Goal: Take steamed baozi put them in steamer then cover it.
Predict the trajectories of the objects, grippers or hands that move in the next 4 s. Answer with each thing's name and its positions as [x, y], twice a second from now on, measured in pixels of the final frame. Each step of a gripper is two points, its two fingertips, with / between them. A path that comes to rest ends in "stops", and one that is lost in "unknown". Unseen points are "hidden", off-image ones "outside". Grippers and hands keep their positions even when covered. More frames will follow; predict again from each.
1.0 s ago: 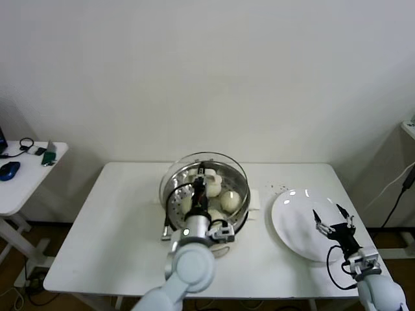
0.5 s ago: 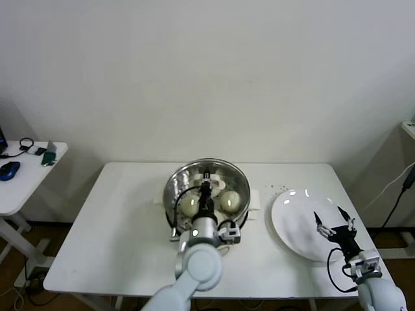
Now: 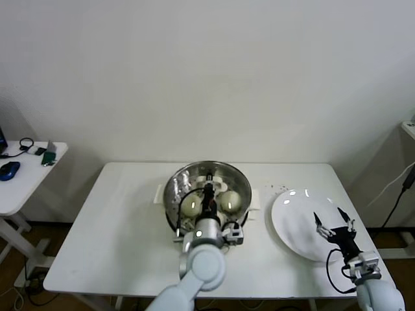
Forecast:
robot's left gripper: [210, 171]/[210, 173] [207, 172]/[207, 174] [208, 172]/[208, 174] [205, 168]/[206, 180] [198, 167]/[203, 187] [164, 169]/[180, 187] [116, 181]/[147, 190] [91, 217]/[123, 218] [83, 230]/[115, 228]
robot's right gripper: [339, 207]/[314, 211] [338, 208]/[314, 212] [338, 208]/[314, 212] [340, 209]/[315, 213] [338, 208]/[314, 212] [338, 207]/[314, 211] [337, 209]/[313, 213] [332, 210]/[308, 215] [330, 213]/[306, 218]

